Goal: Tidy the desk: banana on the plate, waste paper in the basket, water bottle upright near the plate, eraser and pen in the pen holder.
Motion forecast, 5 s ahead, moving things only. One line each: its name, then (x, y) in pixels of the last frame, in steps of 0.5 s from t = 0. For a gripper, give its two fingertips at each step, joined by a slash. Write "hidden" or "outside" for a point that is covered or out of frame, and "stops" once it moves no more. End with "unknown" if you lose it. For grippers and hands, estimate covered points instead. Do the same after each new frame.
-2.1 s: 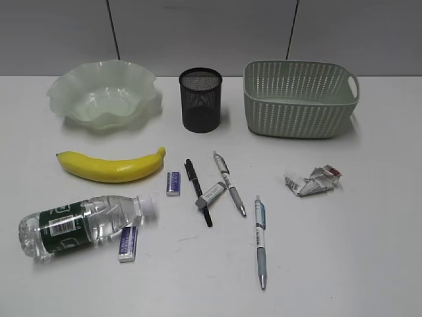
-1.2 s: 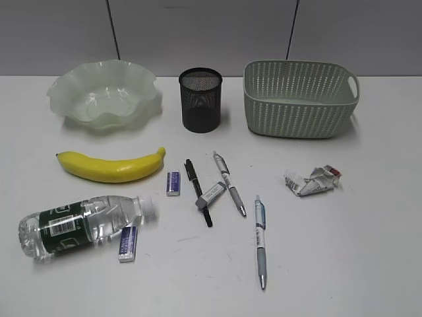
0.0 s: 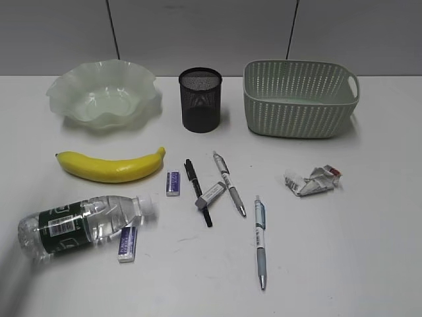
yellow banana: (111, 168) (111, 168) (107, 167) (103, 166) (114, 136) (113, 80) (94, 66) (106, 89) (111, 100) stops
robot's left gripper: outside (71, 102)/(84, 112) (116, 137)/(128, 154) (125, 161)/(136, 176) (145, 162)/(150, 174) (135, 51)/(145, 65) (117, 62)/(130, 70) (111, 60)/(129, 70) (62, 36)/(87, 45) outside outside

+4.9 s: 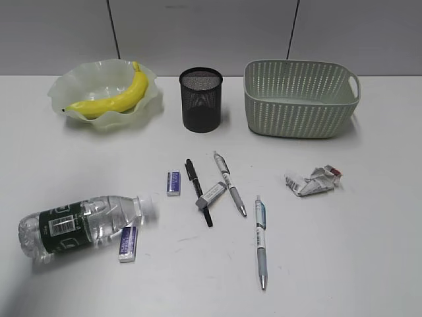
crumpled waste paper: (313, 182) (313, 182) (313, 182) (313, 182) (315, 183) (322, 188) (314, 161) (289, 69) (292, 91) (293, 103) (293, 103)
robot's right gripper: outside outside outside (382, 133)/(405, 113) (311, 179)/(326, 155) (313, 196)/(325, 177) (304, 159)/(306, 157) (278, 36)/(281, 34) (279, 78)/(304, 72) (307, 83)/(339, 76) (378, 135)/(418, 125)

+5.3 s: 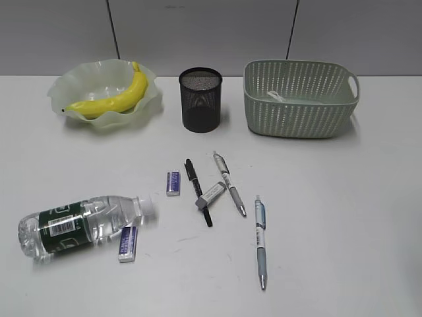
water bottle with green label: (84, 225) (84, 225) (84, 225) (84, 225) (84, 225) (84, 225) (83, 225) (83, 163) (76, 124) (80, 108) (98, 108)
robot's left gripper: outside outside outside (6, 121)/(28, 139) (70, 187)/(79, 220) (92, 199)/(102, 231) (94, 215)/(101, 241) (95, 162)/(109, 187) (74, 115)/(103, 125) (60, 97)/(95, 99) (100, 96)/(130, 102)

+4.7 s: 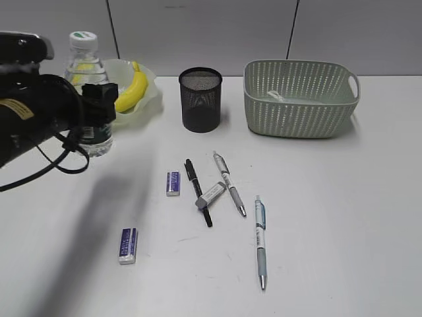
water bottle with green label: (89, 97) (102, 114) (111, 133) stops
robot's left gripper: (81, 86)/(113, 90) (97, 102)/(127, 107) (105, 121)/(132, 124) (99, 116)/(128, 118) (75, 80)/(107, 82) (19, 90)/(59, 97) outside outside stops

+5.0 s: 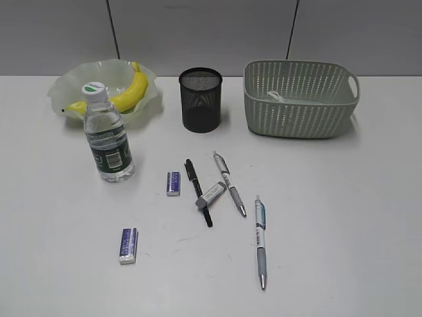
blue and white pen: (261, 242) (261, 242) (261, 242) (261, 242) (261, 242) (261, 242) (261, 242) (268, 242) (261, 180) (232, 96) (199, 32)
robot's right gripper: outside outside/(328, 78) (379, 151)/(414, 143) (290, 187)/(329, 184) (242, 226)/(279, 223) (245, 240)/(280, 235) (246, 237)/(274, 233) (257, 243)/(266, 242) (267, 203)/(274, 201) (205, 37)/(212, 35) (196, 36)/(201, 34)

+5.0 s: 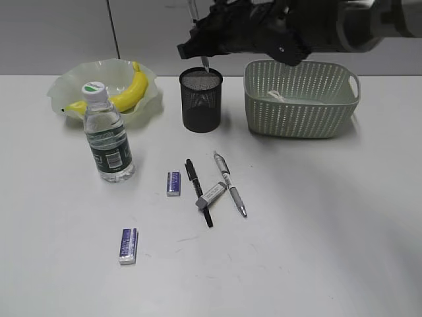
blue and white pen: (199, 32) (196, 57) (193, 81) (192, 90) stops
robot's left gripper: outside outside outside outside outside outside outside outside outside (75, 131)/(103, 121) (180, 150)/(207, 142)
robot's right gripper: (196, 36)/(201, 34) (198, 49)/(203, 47) (192, 48)/(217, 40) (262, 39)/(292, 31) (319, 108)/(345, 98) outside outside stops

